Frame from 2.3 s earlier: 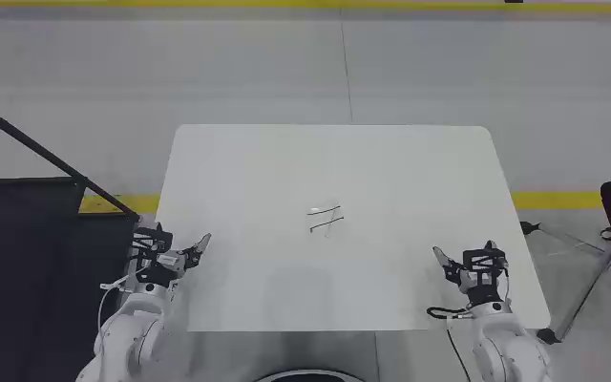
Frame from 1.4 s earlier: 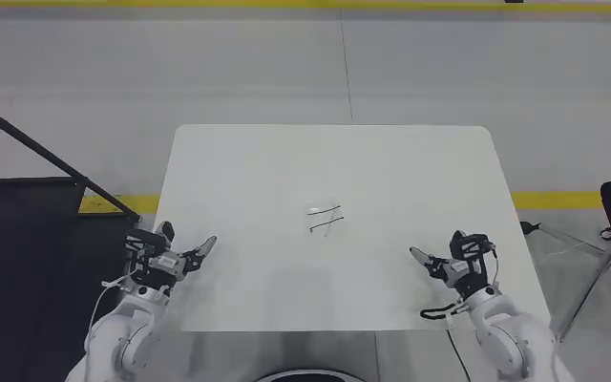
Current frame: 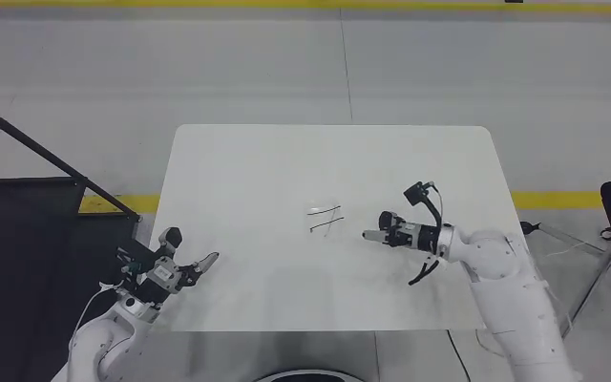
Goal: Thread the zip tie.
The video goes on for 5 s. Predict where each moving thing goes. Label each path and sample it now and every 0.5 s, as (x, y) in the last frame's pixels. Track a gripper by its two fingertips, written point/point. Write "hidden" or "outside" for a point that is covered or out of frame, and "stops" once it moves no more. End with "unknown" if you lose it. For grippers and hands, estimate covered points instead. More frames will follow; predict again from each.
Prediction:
black zip tie: (327, 223) (327, 223) (327, 223) (327, 223) (327, 223) (327, 222) (329, 218) (332, 217) (334, 228) (336, 238) (330, 255)
robot's left gripper: (172, 228)/(219, 256) (172, 228)/(219, 256) (172, 228)/(219, 256) (172, 228)/(219, 256) (172, 228)/(219, 256) (172, 228)/(219, 256) (172, 228)/(219, 256) (172, 228)/(219, 256) (172, 228)/(219, 256) (178, 227)/(223, 261) (216, 242)/(240, 309)
robot's right gripper: (364, 235)/(381, 220) (351, 224)/(368, 215) (343, 218)/(357, 214) (340, 217)/(351, 214) (338, 217)/(346, 215) (338, 217)/(343, 215) (342, 214)/(342, 214) (345, 210)/(345, 210) (351, 213)/(351, 213) (353, 235)/(353, 234) (346, 257)/(346, 256)

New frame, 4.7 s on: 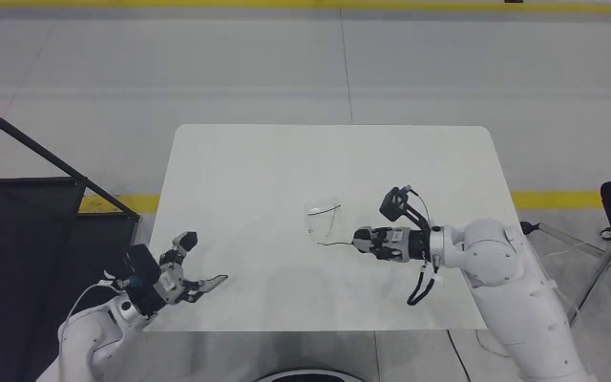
black zip tie: (337, 243) (325, 264) (324, 267) (308, 270) (292, 267) (284, 266) (277, 263) (269, 259) (265, 255) (247, 225) (242, 215)
robot's left gripper: (189, 229)/(227, 279) (233, 249)/(249, 324) (234, 248)/(249, 326) (264, 244)/(275, 316) (280, 251)/(285, 282) (284, 255)/(288, 279) (287, 267)/(287, 268) (278, 254)/(278, 255) (271, 248)/(271, 249) (249, 217)/(250, 217) (247, 209)/(247, 209)
robot's right gripper: (352, 242)/(352, 241) (339, 260)/(339, 260) (337, 264)/(337, 264) (315, 269)/(315, 268) (297, 263)/(297, 262) (290, 262)/(290, 261) (287, 263)/(287, 262) (284, 275)/(296, 242) (293, 291)/(315, 233) (287, 291)/(301, 230) (284, 286)/(297, 227)

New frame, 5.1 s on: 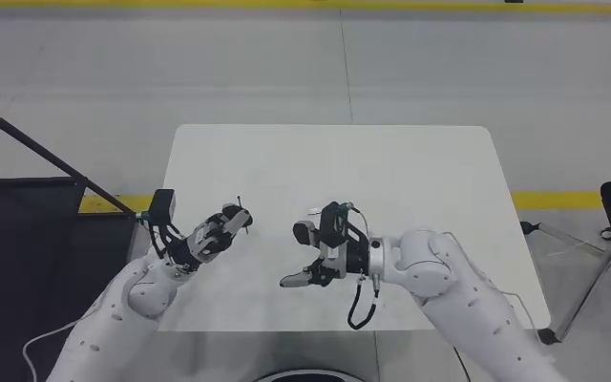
black zip tie: (243, 215) (255, 215) (258, 216) (259, 216) (258, 216) (259, 218) stops
robot's left gripper: (247, 209)/(247, 209) (258, 207)/(258, 207) (261, 208)/(261, 208) (262, 207)/(262, 208) (262, 206)/(262, 207) (260, 200)/(260, 209) (264, 200)/(262, 207) (267, 204)/(264, 212) stops
robot's right gripper: (283, 286)/(296, 228) (270, 264)/(283, 218) (261, 244)/(268, 224) (260, 239)/(264, 229) (262, 234)/(262, 234) (261, 237)/(261, 236) (264, 245)/(264, 244) stops

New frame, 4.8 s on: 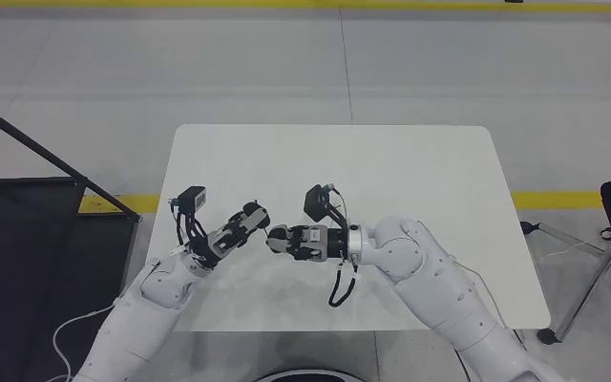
robot's left gripper: (266, 207)/(265, 209) (264, 205)/(264, 205) (270, 210)/(270, 211) (271, 211)/(271, 212) (276, 217)/(276, 218) (277, 216)/(277, 216) (278, 216)/(278, 217) (278, 216)/(278, 217) (278, 216)/(278, 217) (278, 216)/(278, 217) (274, 206)/(274, 206)
robot's right gripper: (267, 241)/(267, 241) (276, 249)/(284, 220) (326, 244)/(331, 207) (318, 231)/(343, 204) (316, 217)/(359, 202) (316, 217)/(360, 202) (323, 212)/(356, 202) (332, 206)/(347, 202) (337, 203)/(340, 202) (339, 199)/(339, 199) (343, 198)/(344, 198)

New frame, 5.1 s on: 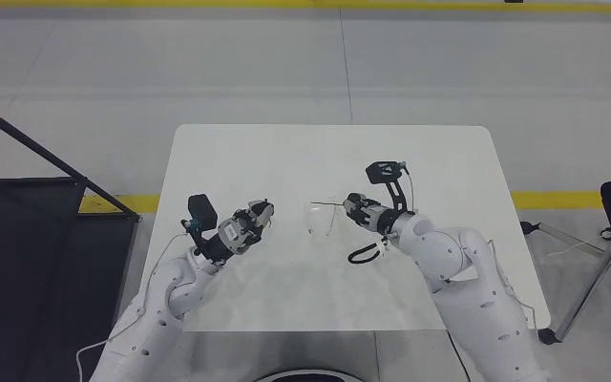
black zip tie: (269, 213) (269, 213) (276, 208) (284, 207) (291, 211) stops
black zip tie: (330, 203) (327, 209) (324, 218) (321, 221) (316, 216) (316, 210) stops
robot's left gripper: (272, 203)/(272, 203) (272, 202)/(272, 203) (273, 194)/(274, 194) (288, 198)/(288, 198) (296, 202)/(297, 203) stops
robot's right gripper: (344, 202)/(345, 202) (343, 208)/(344, 208) (341, 209)/(341, 209) (342, 219)/(342, 219) (333, 213)/(333, 213) (334, 207)/(334, 207) stops

